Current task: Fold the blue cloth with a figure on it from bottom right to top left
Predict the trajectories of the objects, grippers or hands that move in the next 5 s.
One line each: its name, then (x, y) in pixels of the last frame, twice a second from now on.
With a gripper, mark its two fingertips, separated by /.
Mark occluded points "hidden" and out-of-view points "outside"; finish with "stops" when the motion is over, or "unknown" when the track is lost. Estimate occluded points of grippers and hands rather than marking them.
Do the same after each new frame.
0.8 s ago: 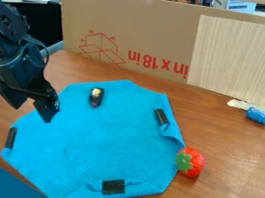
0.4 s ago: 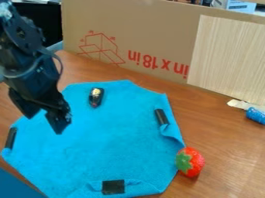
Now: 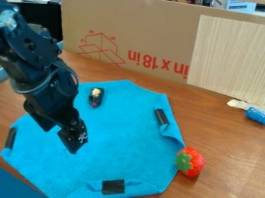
blue cloth: (98, 141) (98, 141) (98, 141) (98, 141) (97, 141) (91, 136) (81, 126) (73, 117) (76, 109) (78, 101) (76, 103)
black robot gripper: (73, 153)/(47, 131) (86, 167)/(65, 152) (99, 181)/(84, 172) (113, 195)/(102, 193) (110, 196)/(104, 195) (94, 173)/(91, 169) (73, 131)/(71, 127) (57, 95)/(55, 92) (61, 83)/(59, 80) (65, 72)/(63, 69) (67, 75)/(63, 71)

